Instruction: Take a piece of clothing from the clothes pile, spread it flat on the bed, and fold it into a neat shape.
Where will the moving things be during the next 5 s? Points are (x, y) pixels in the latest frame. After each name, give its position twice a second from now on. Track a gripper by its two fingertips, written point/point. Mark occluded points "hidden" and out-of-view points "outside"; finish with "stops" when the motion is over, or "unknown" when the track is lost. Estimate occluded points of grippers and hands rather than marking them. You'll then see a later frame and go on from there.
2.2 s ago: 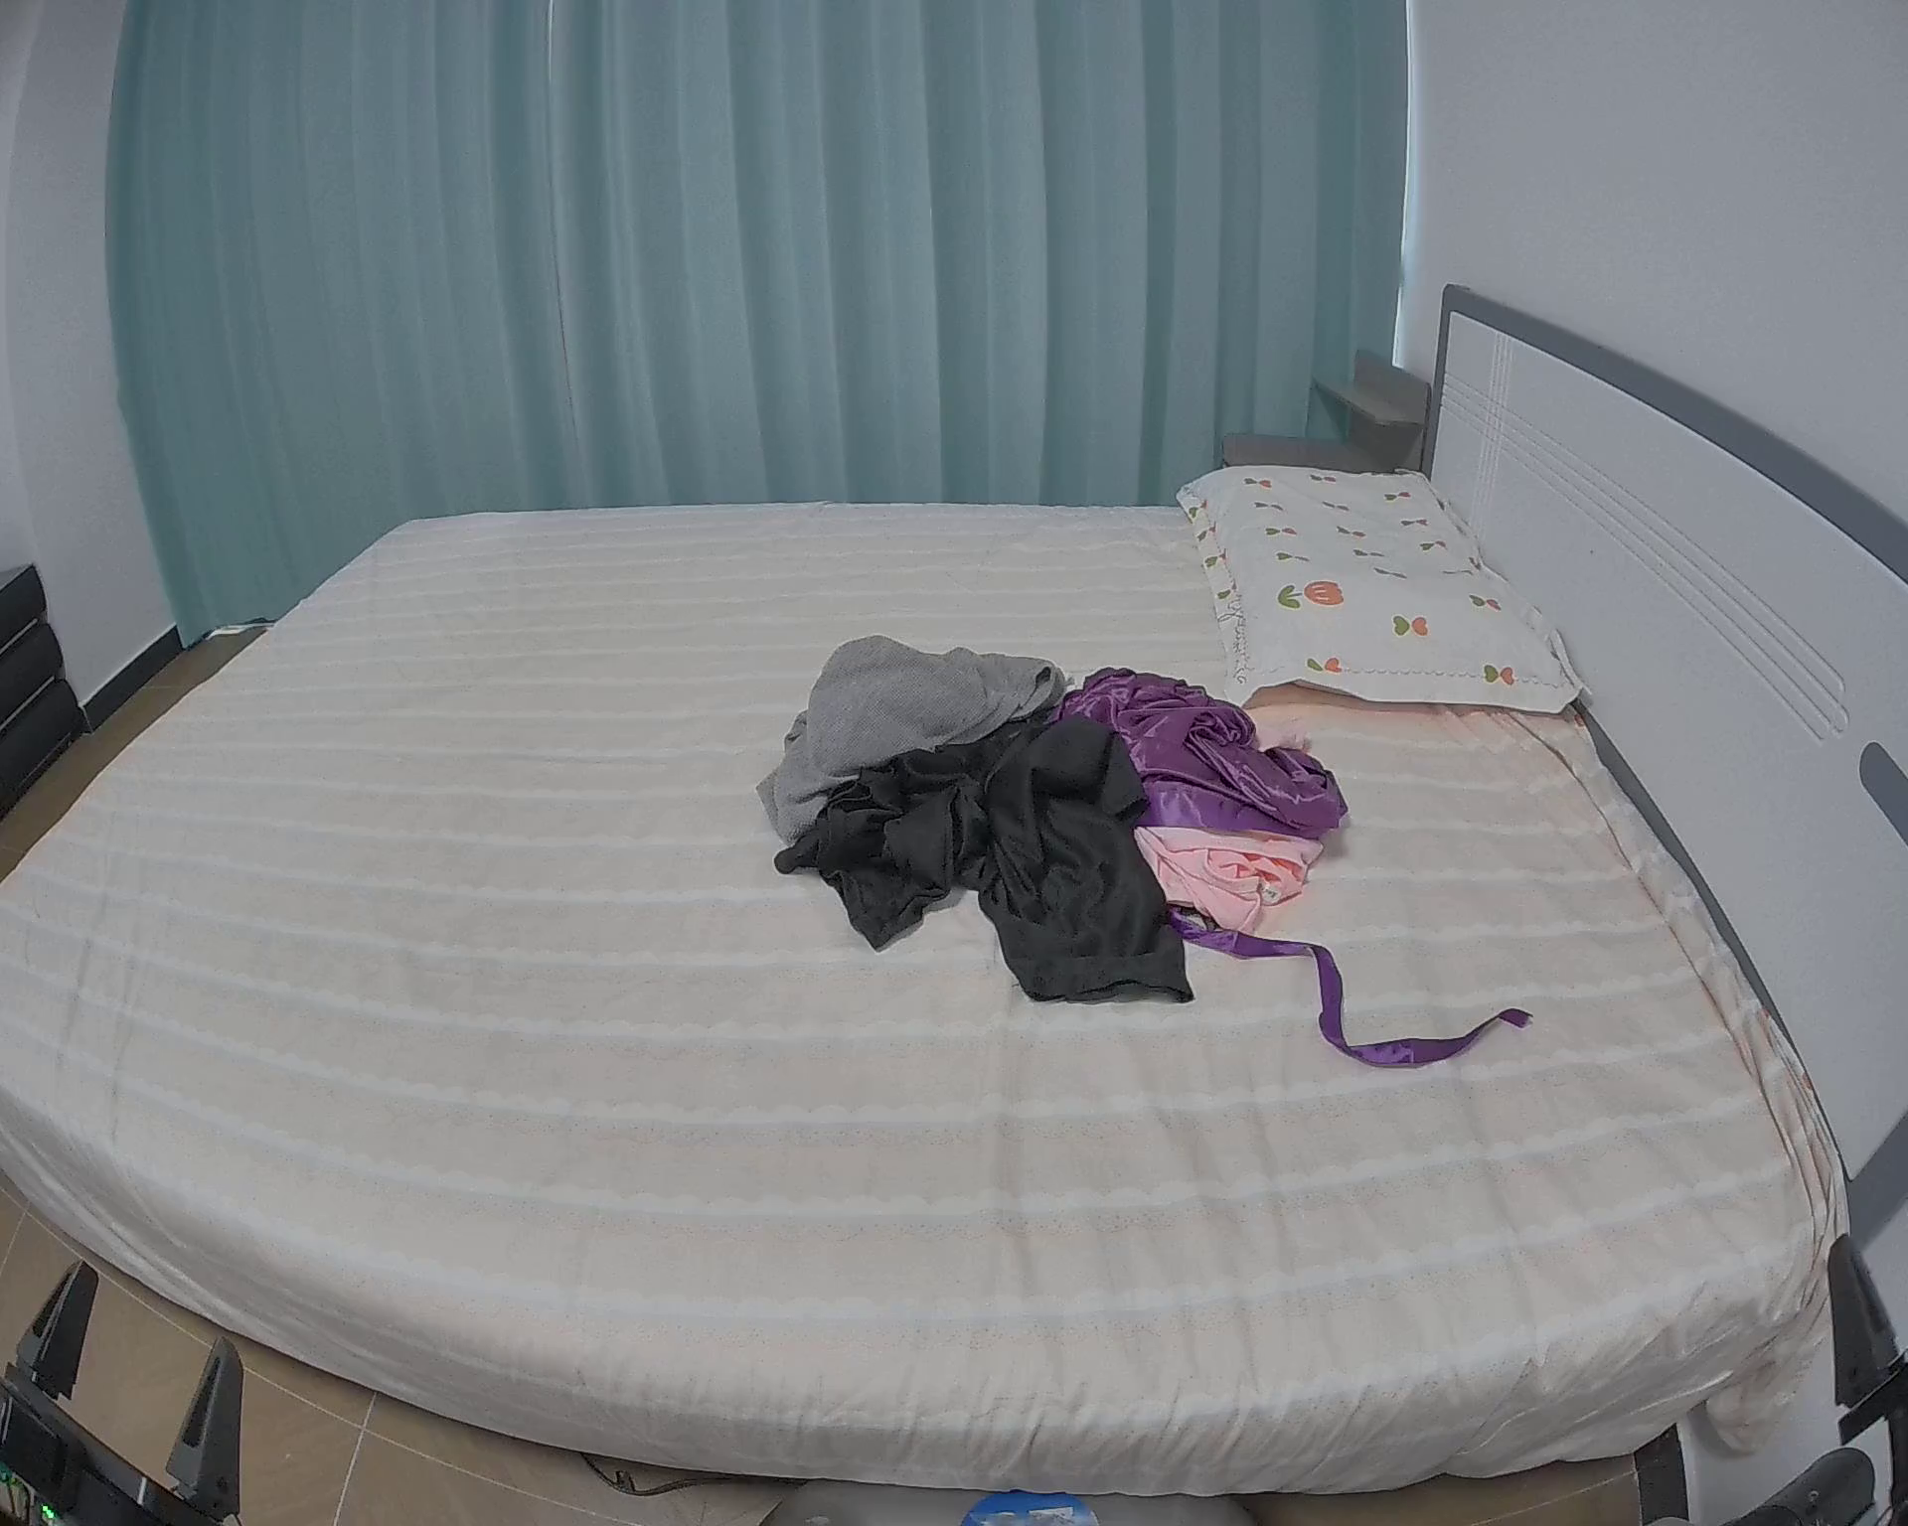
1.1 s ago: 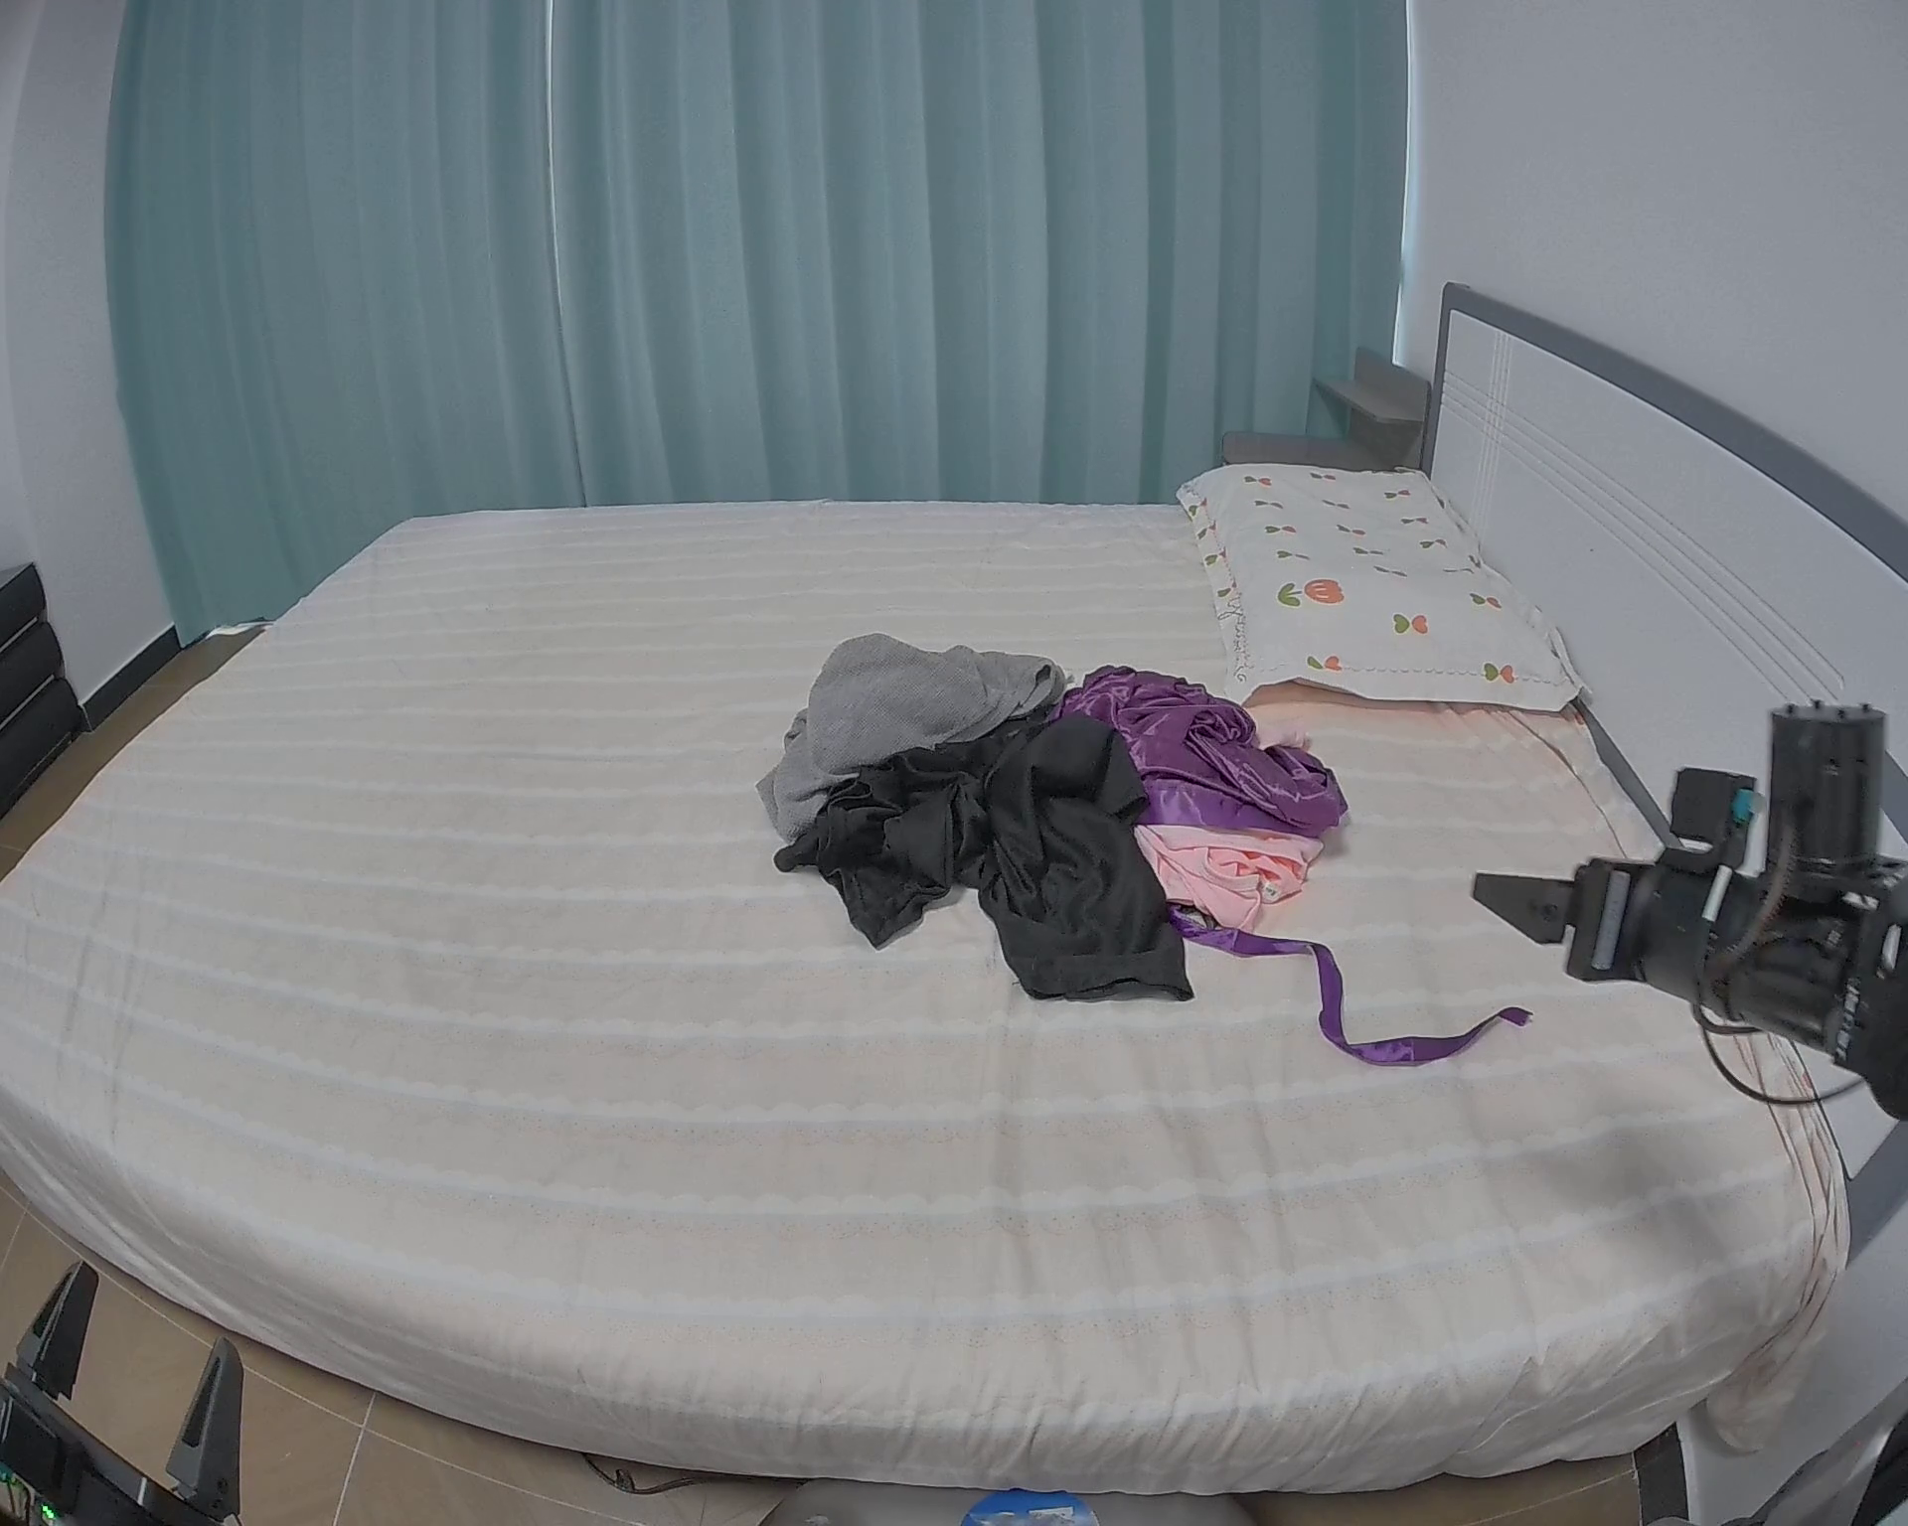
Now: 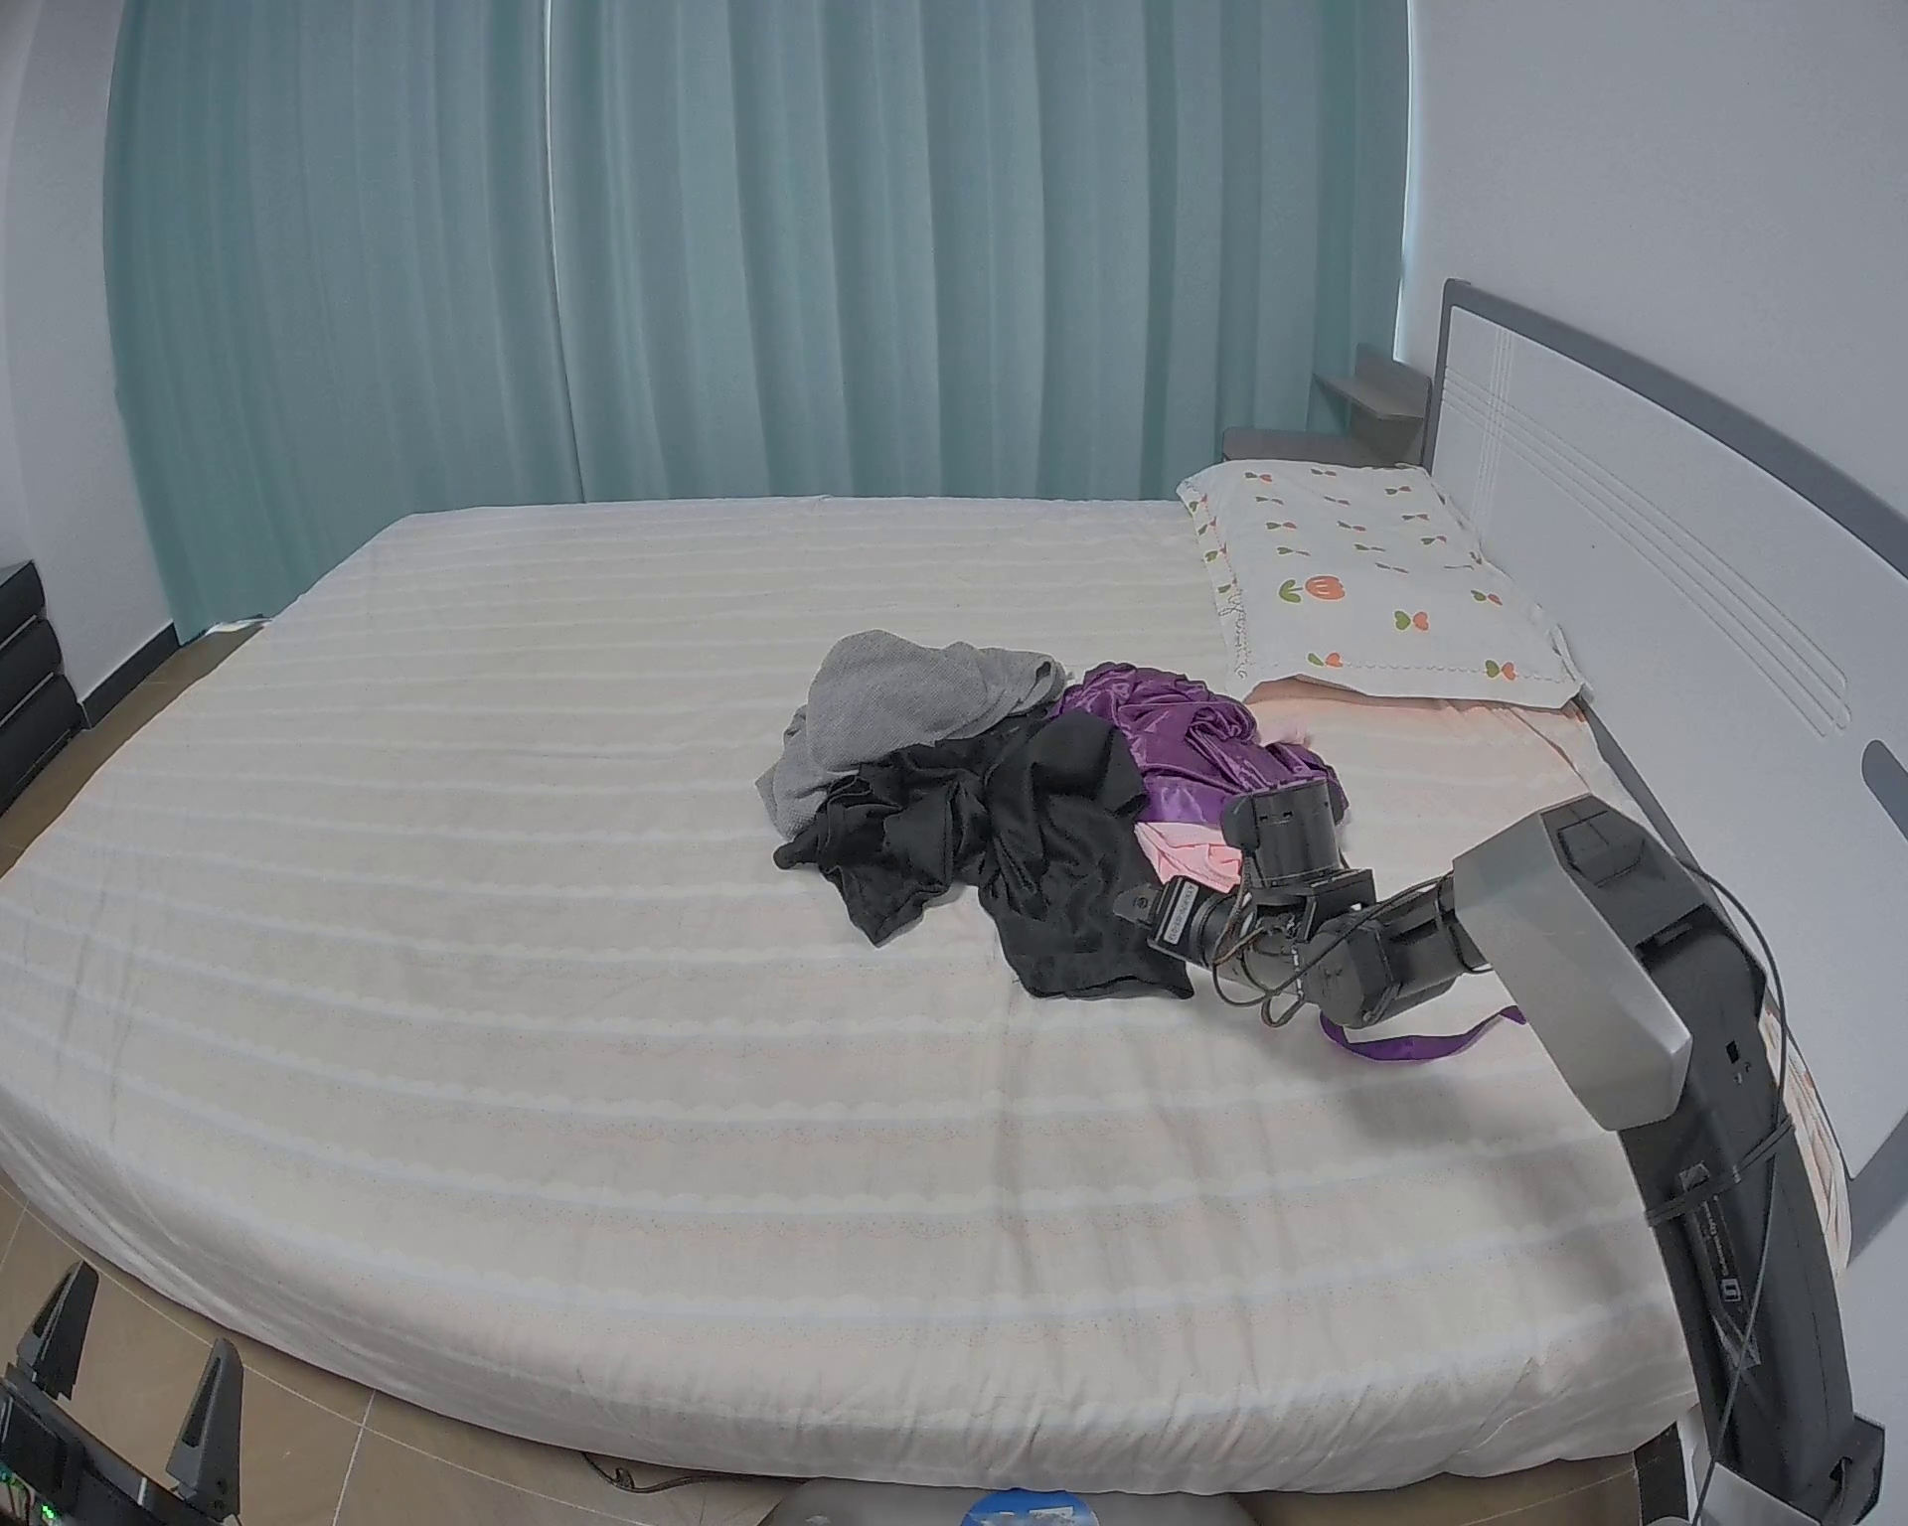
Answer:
black shirt: (1002, 843) (1003, 842) (1007, 839) (1015, 851) (1040, 900) (1105, 960) (1153, 989) (1154, 988) (1150, 983) (1149, 974) (1148, 965)
robot's left gripper: (95, 1270)/(229, 1345) (95, 1270)/(229, 1346) (95, 1270)/(229, 1346) (95, 1270)/(229, 1346) (95, 1270)/(229, 1346) (95, 1270)/(230, 1347) (43, 1217)/(167, 1295) (194, 1210)/(327, 1304) (398, 1279)/(532, 1370) (631, 1214)/(781, 1260) (816, 1130)/(961, 1144)
robot's right gripper: (1127, 909)/(1227, 952) (1087, 949)/(1187, 988) (1141, 969)/(1148, 972) (1162, 990)/(1170, 994) (1216, 971)/(1224, 975) (1357, 876)/(1363, 881) (1410, 830)/(1415, 835) (1391, 814)/(1395, 819) (1377, 807)/(1382, 812) (1366, 778)/(1371, 782) (1364, 745)/(1369, 750)

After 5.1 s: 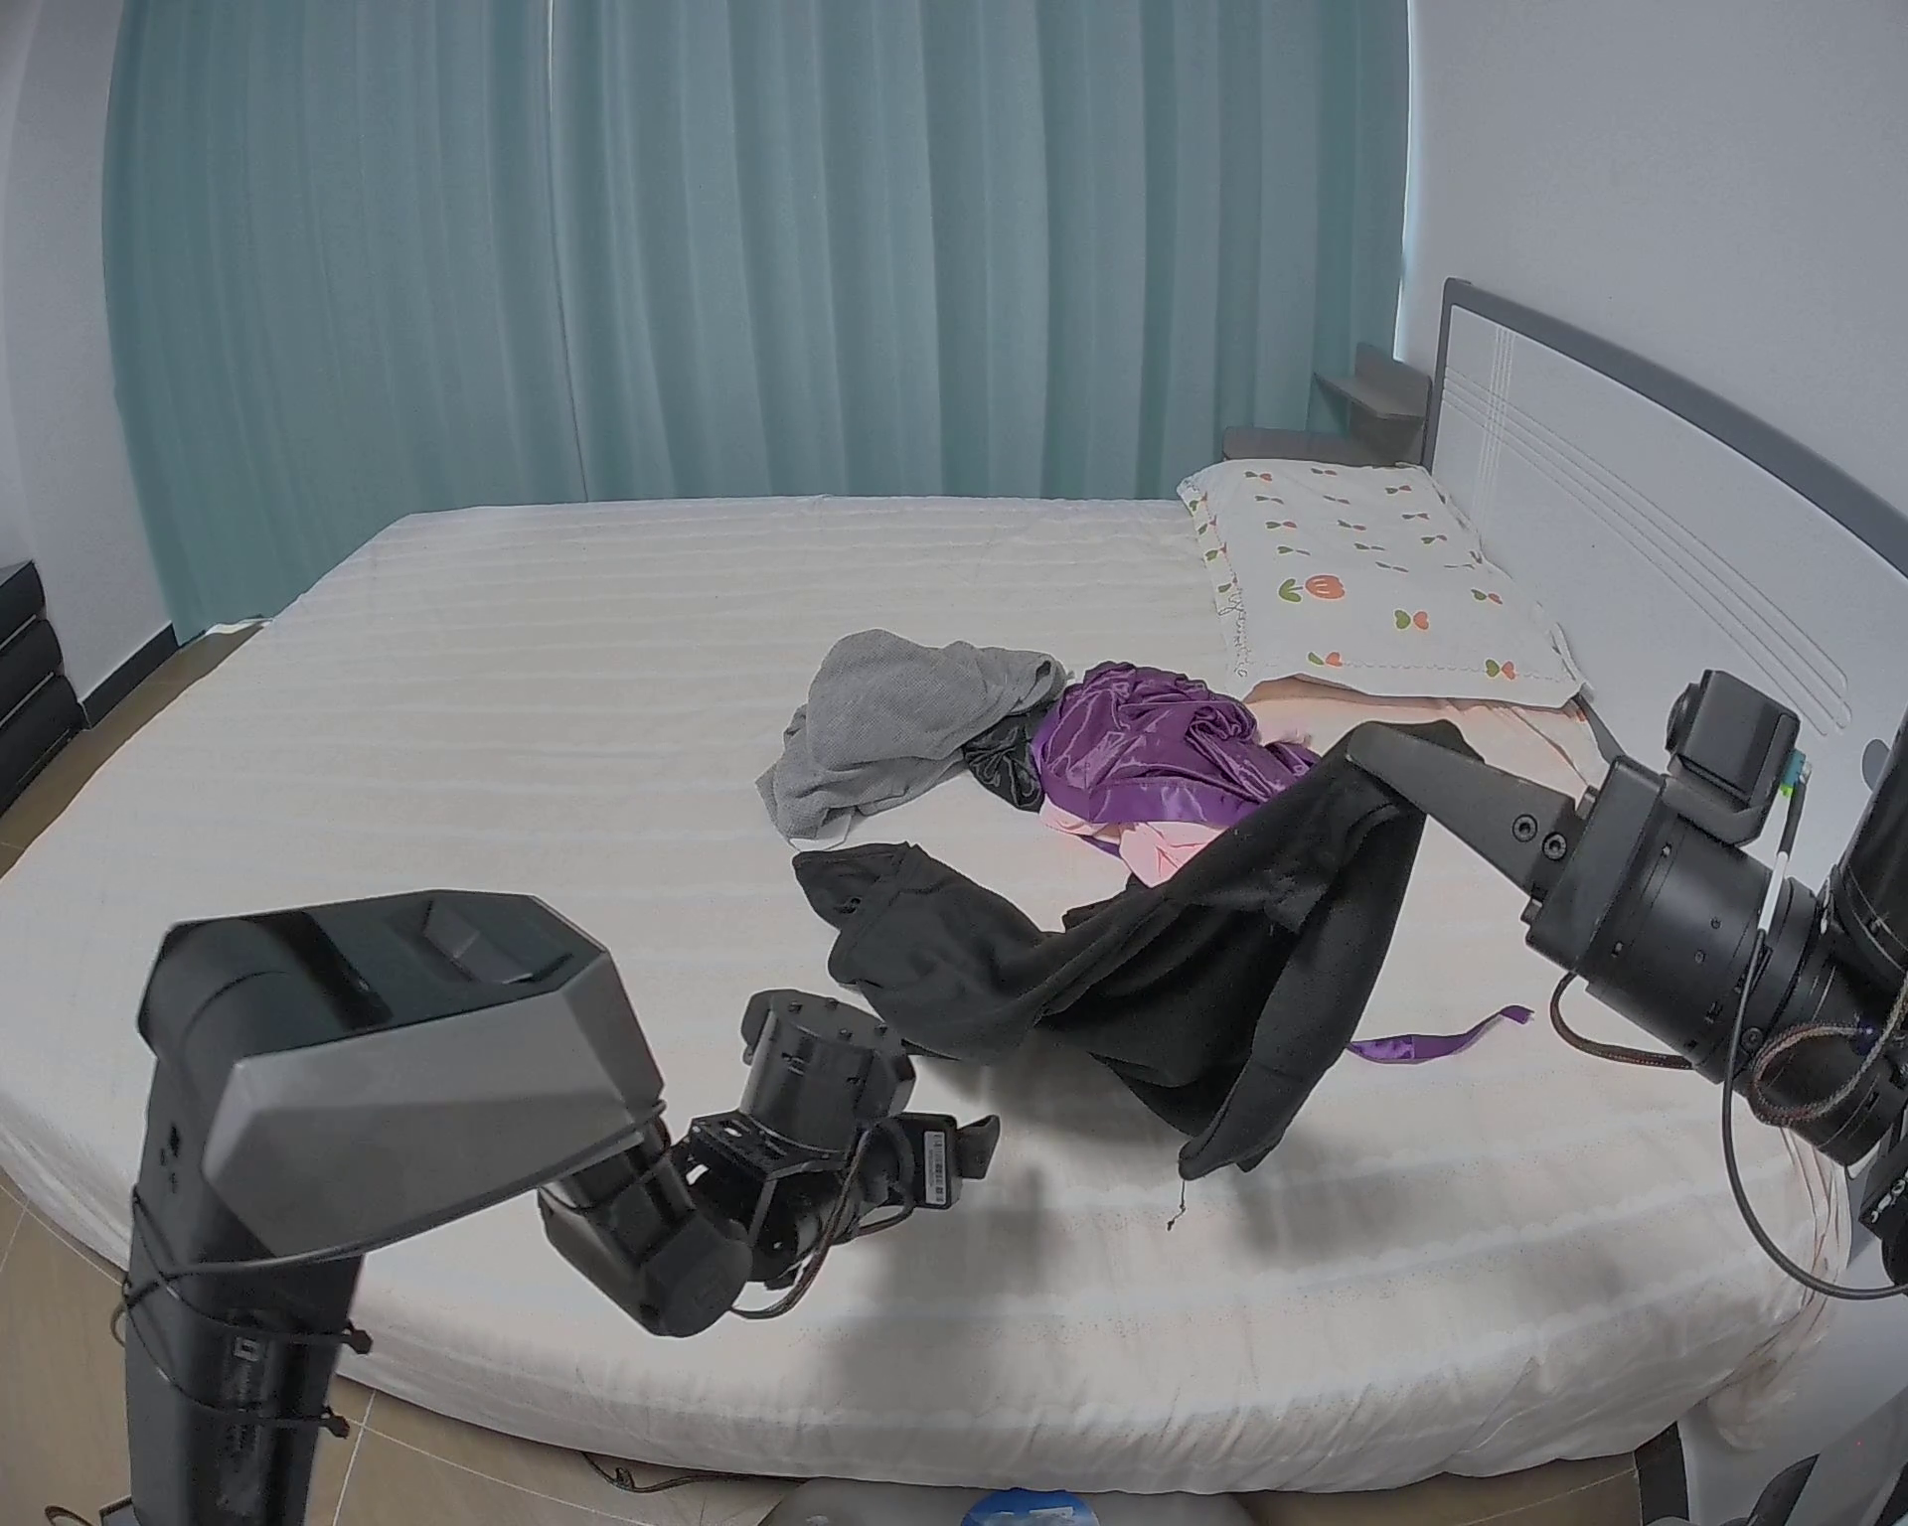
black shirt: (1148, 963) (1151, 963) (1151, 966) (1127, 986) (1065, 1010) (1027, 1030) (1024, 1043) (1021, 1056) (1028, 1067) (1049, 1076) (1059, 1089)
robot's left gripper: (840, 1114)/(982, 1125) (831, 1039)/(960, 1034) (834, 1012)/(842, 1010) (734, 967)/(744, 964) (651, 790)/(661, 784) (672, 1001)/(681, 995) (678, 1061)/(686, 1055) (669, 1050)/(677, 1044) (657, 1042)/(666, 1036) (651, 1033)/(659, 1026) (644, 1020)/(652, 1014)
robot's right gripper: (1364, 745)/(1369, 750) (1367, 745)/(1372, 750) (1387, 749)/(1392, 754) (1386, 658)/(1392, 664) (1410, 497)/(1416, 505) (1354, 896)/(1360, 901) (1361, 976)/(1368, 982) (1356, 983)/(1362, 988) (1358, 966)/(1365, 971) (1377, 946)/(1385, 951) (1372, 920)/(1380, 925)

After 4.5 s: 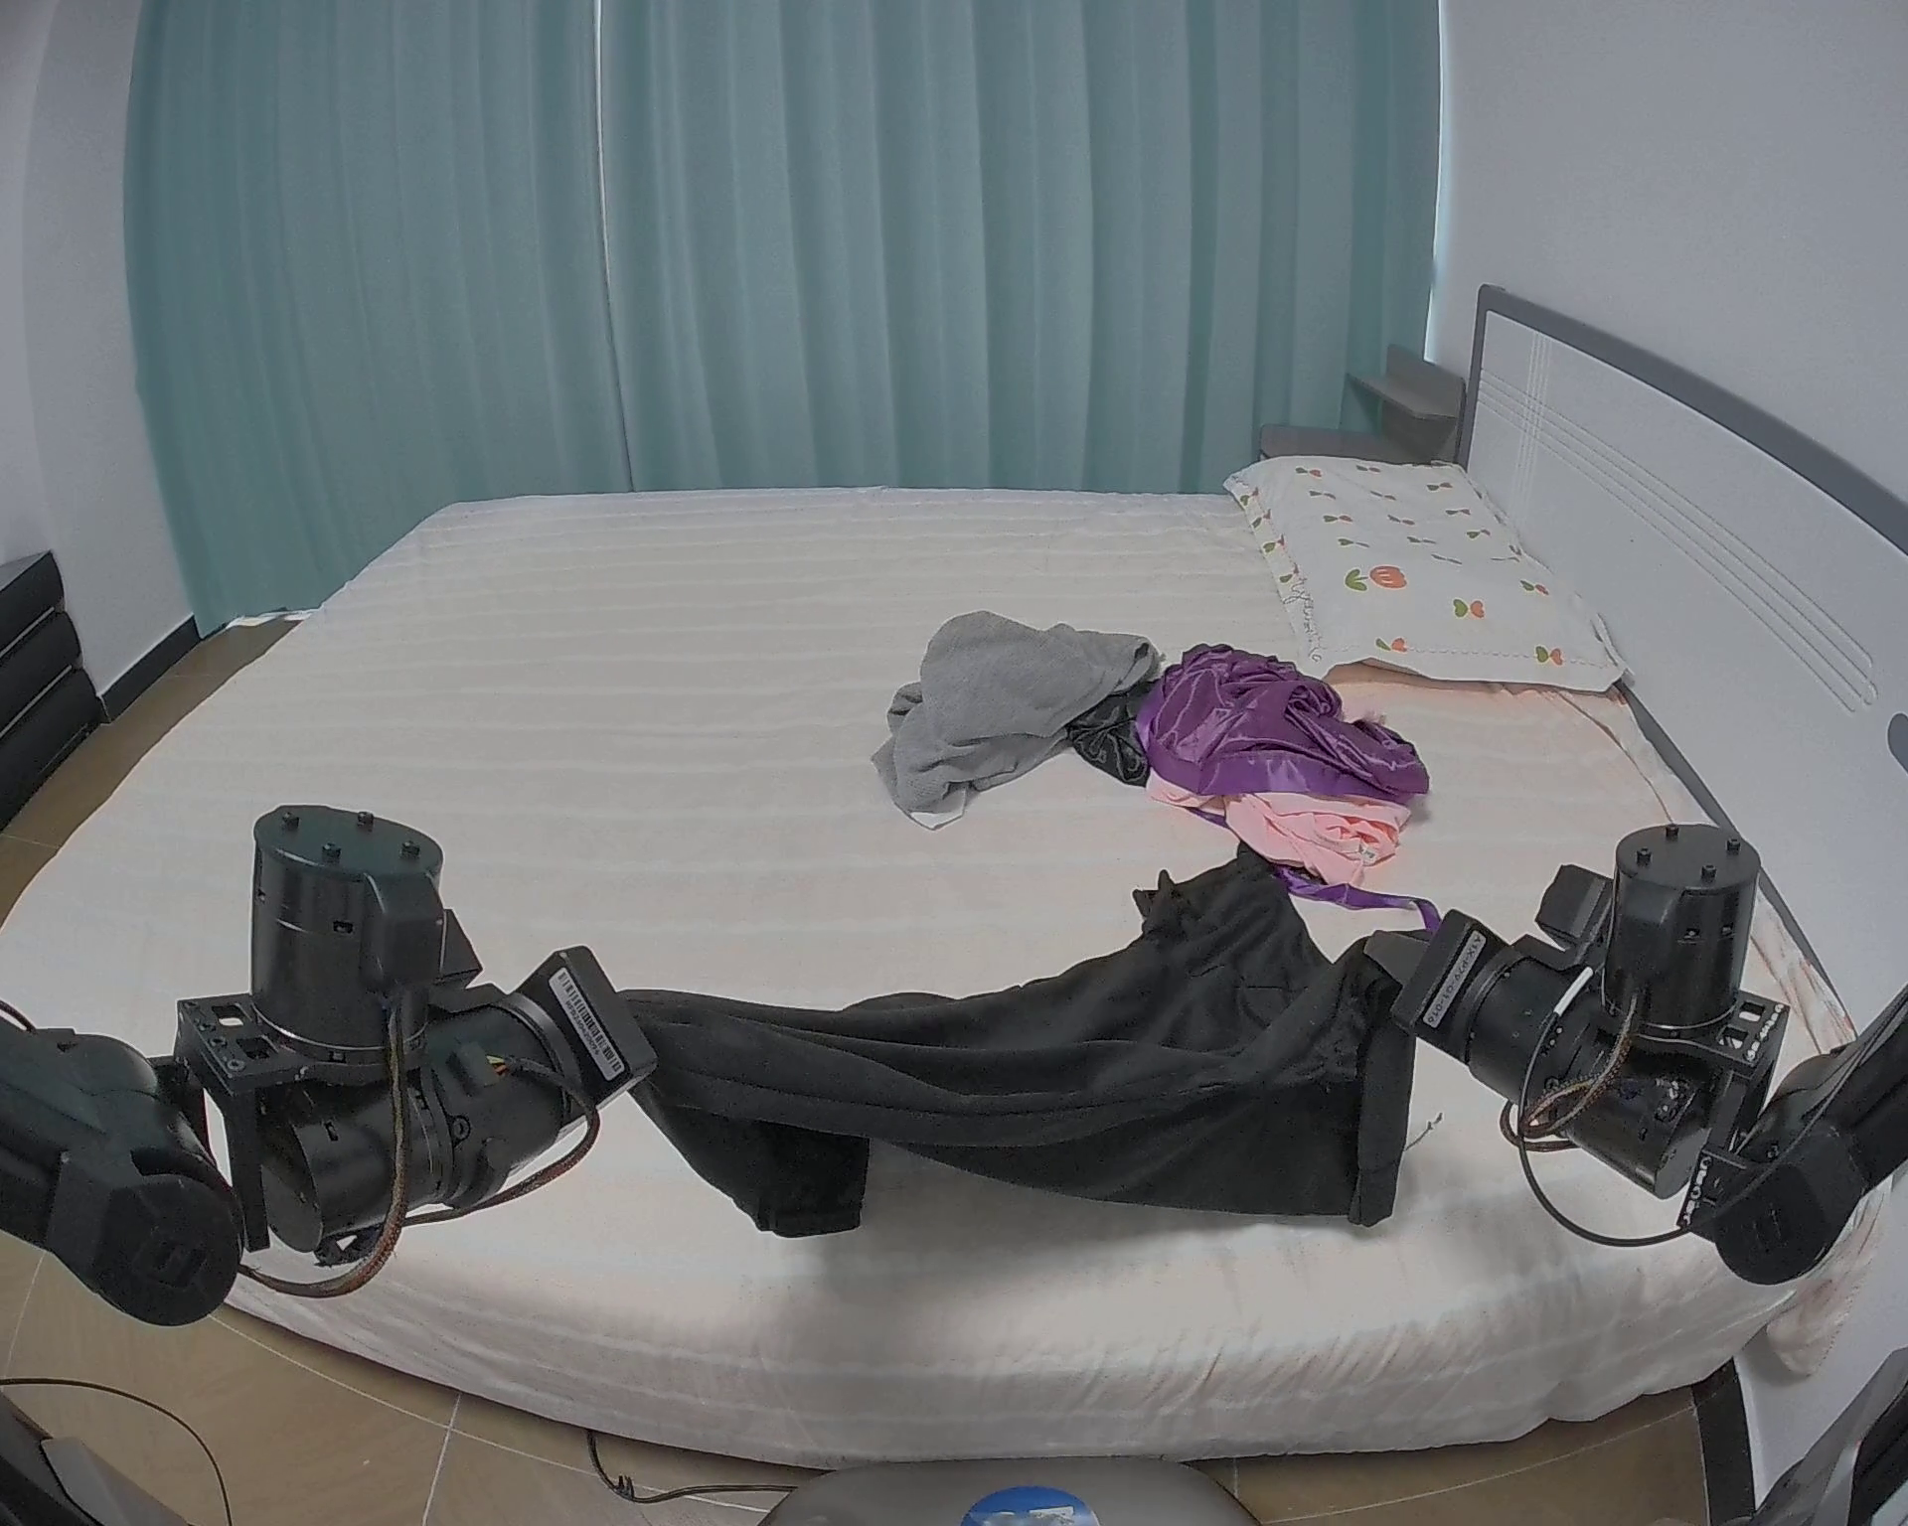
black shirt: (1049, 1076) (1059, 1089) (1069, 1101) (1073, 1108) (1073, 1116) (1073, 1149) (1066, 1133) (1044, 1011) (1035, 946) (1038, 1036) (1027, 1130)
robot's left gripper: (651, 1033)/(659, 1026) (644, 1020)/(652, 1014) (639, 1013)/(647, 1006) (640, 1013)/(648, 1006) (641, 1014)/(649, 1007) (639, 1070)/(648, 1064) (593, 1101)/(602, 1095) (520, 879)/(528, 871) (601, 726)/(610, 717) (700, 802)/(708, 795) (739, 937)/(747, 931)
robot's right gripper: (1377, 946)/(1385, 951) (1372, 920)/(1380, 925) (1371, 920)/(1379, 925) (1375, 921)/(1382, 926) (1376, 923)/(1383, 928) (1424, 949)/(1431, 954) (1524, 904)/(1530, 909) (1675, 559)/(1679, 570) (1517, 524)/(1524, 532) (1367, 617)/(1375, 623) (1286, 800)/(1294, 804)

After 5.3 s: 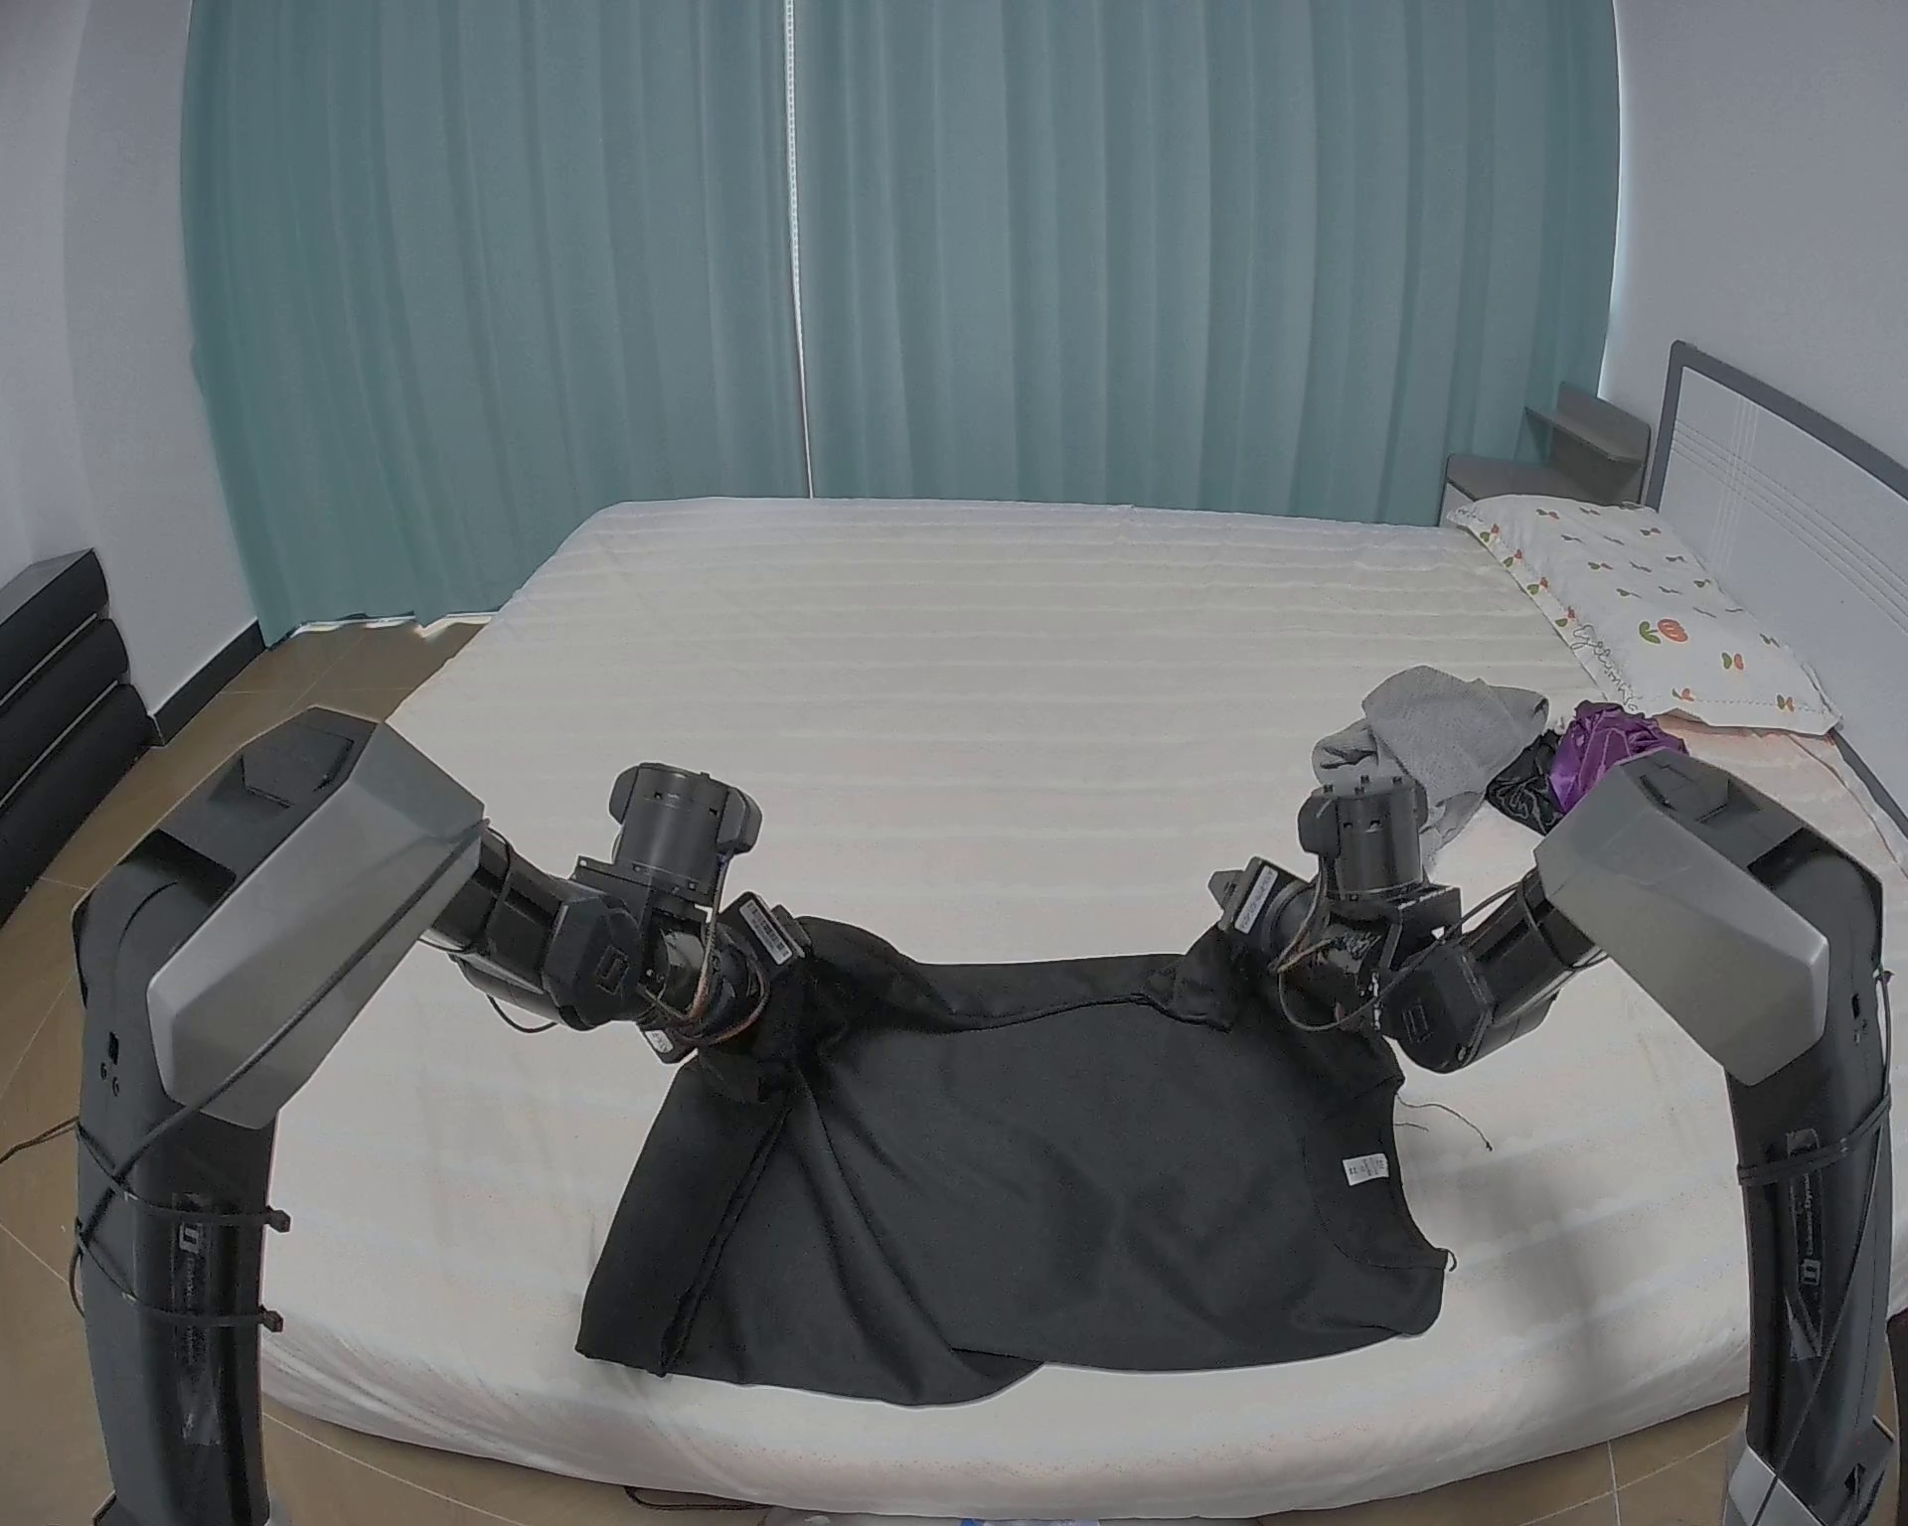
robot's left gripper: (711, 1025)/(803, 951) (620, 1034)/(712, 939) (568, 1125)/(664, 1025) (504, 1159)/(594, 1047) (569, 1185)/(637, 1055) (594, 1205)/(660, 1081) (596, 1217)/(663, 1095) (596, 1219)/(664, 1097) (596, 1220)/(664, 1099) (596, 1216)/(663, 1095) (620, 1133)/(699, 1023)
robot's right gripper: (1221, 885)/(1300, 926) (1265, 877)/(1352, 952) (1314, 986)/(1407, 1061) (1316, 992)/(1415, 1065) (1289, 965)/(1393, 1035) (1227, 974)/(1335, 1029) (1196, 991)/(1303, 1036) (1250, 977)/(1256, 979) (1268, 801)/(1274, 805) (1220, 839)/(1308, 900) (1257, 914)/(1344, 991)

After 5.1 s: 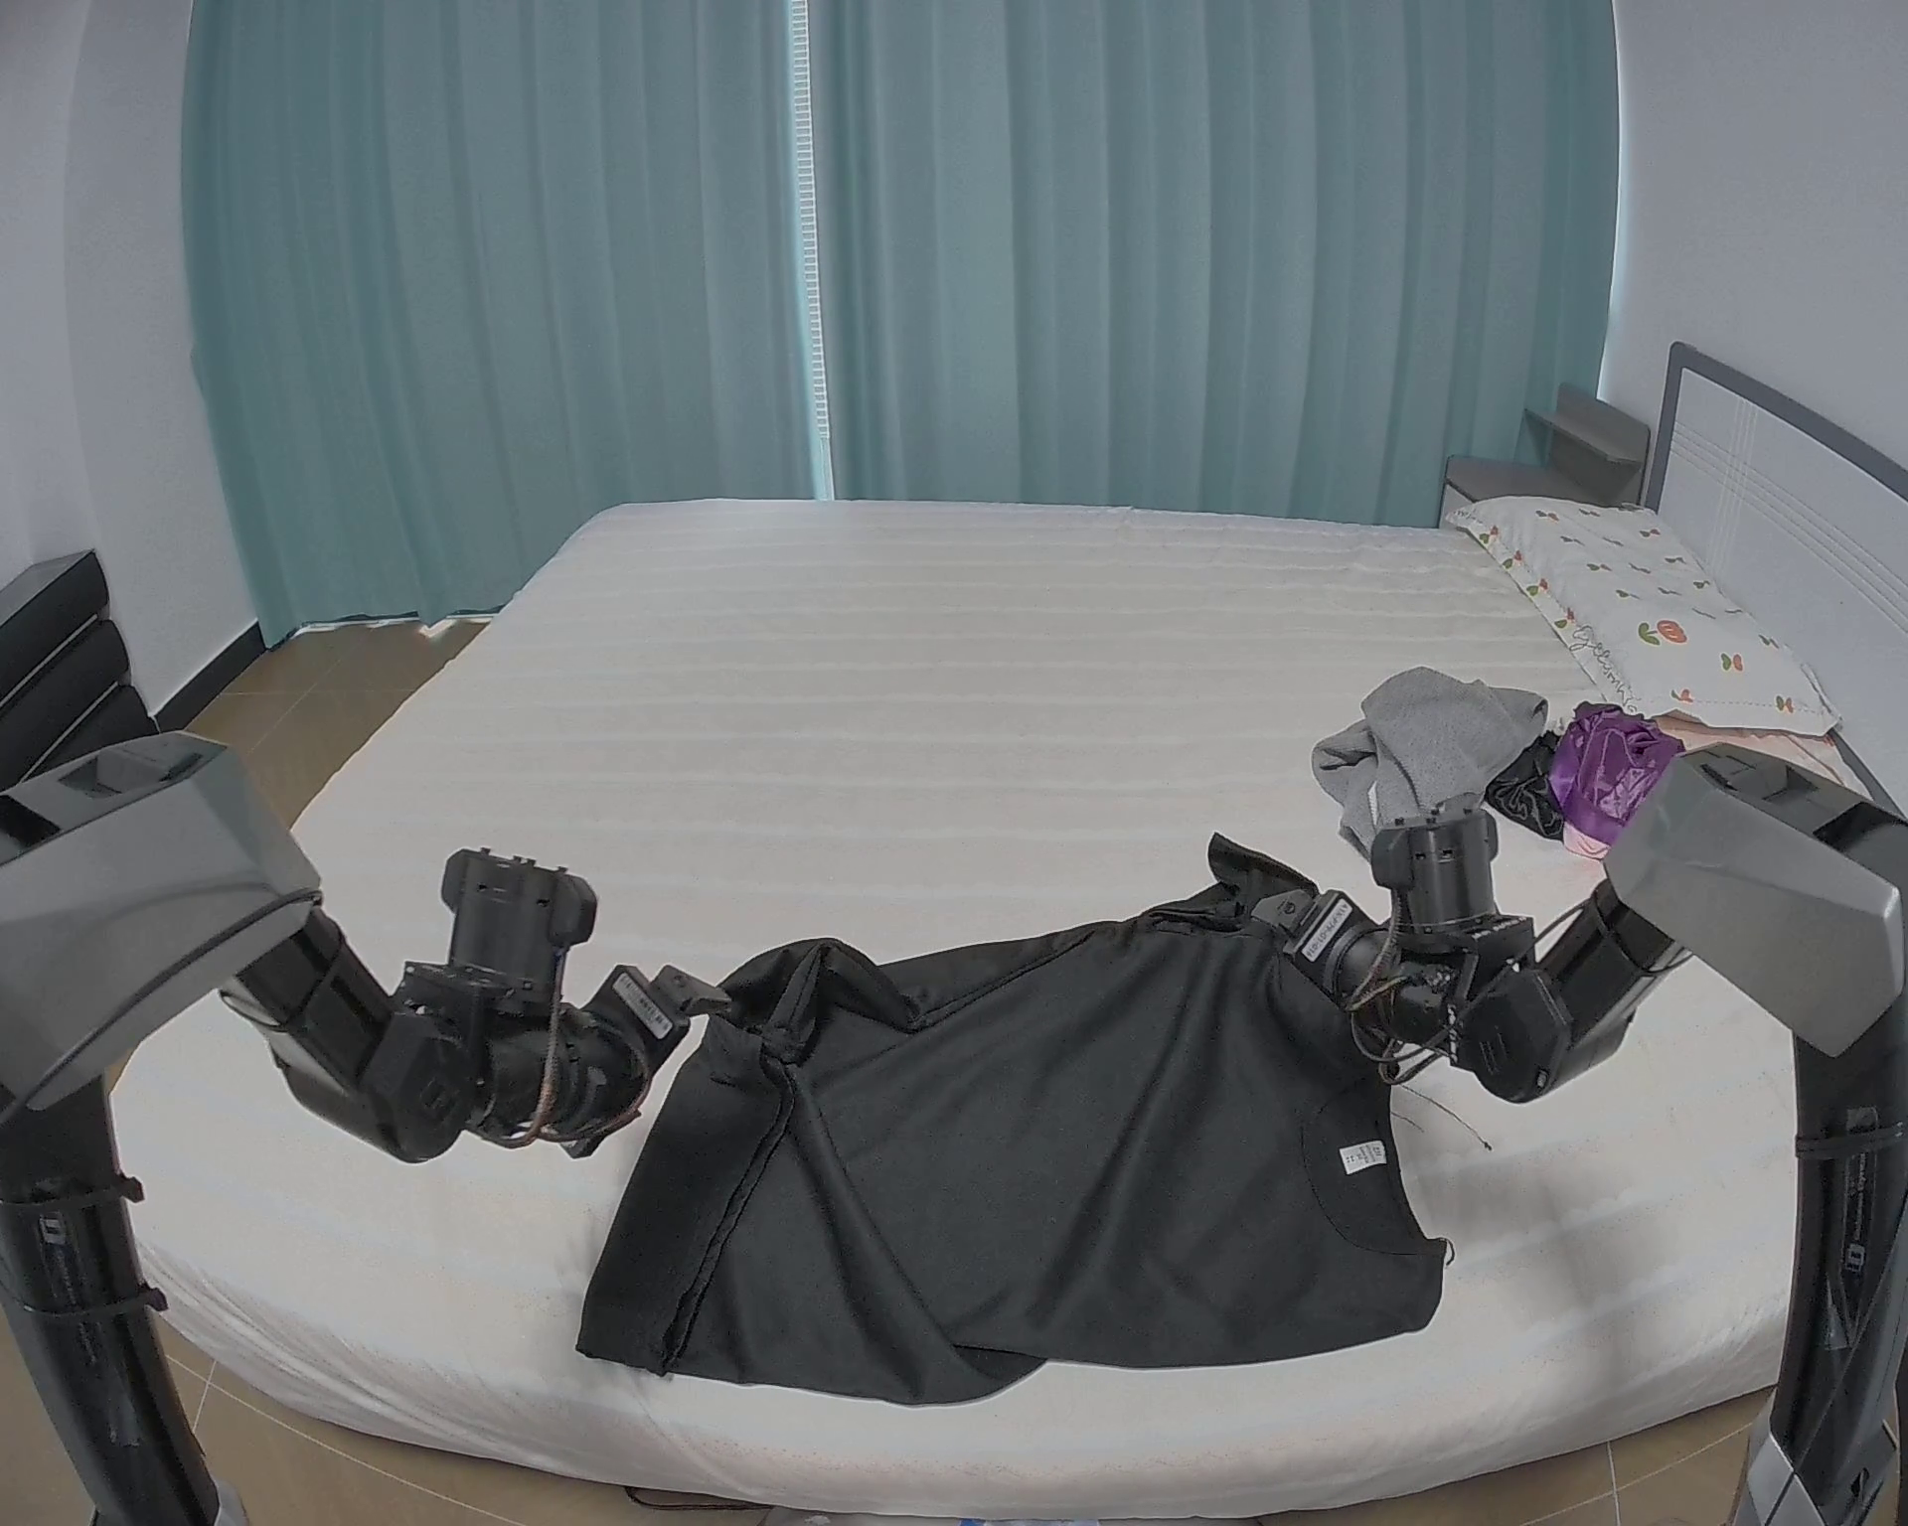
black shirt: (1035, 1148) (1033, 1145) (1029, 1139) (1022, 1133) (1015, 1128) (1014, 1122) (1004, 1075) (999, 1059) (991, 1057) stops
robot's left gripper: (637, 1111)/(723, 1007) (716, 1071)/(814, 1006) (672, 926)/(677, 921) (613, 913)/(626, 903) (576, 976)/(663, 900) (556, 1106)/(651, 1022) (654, 1161)/(758, 1068) (733, 1159)/(845, 1080) (680, 1176)/(792, 1105) (469, 1146)/(560, 1065) (467, 1184)/(558, 1106)
robot's right gripper: (1266, 918)/(1351, 998) (1291, 917)/(1366, 1009) (1292, 918)/(1366, 1010) (1268, 936)/(1349, 1013) (1302, 945)/(1385, 1011) (1349, 1035)/(1430, 1103) (1368, 1086)/(1445, 1155) (1348, 1105)/(1428, 1171) stops

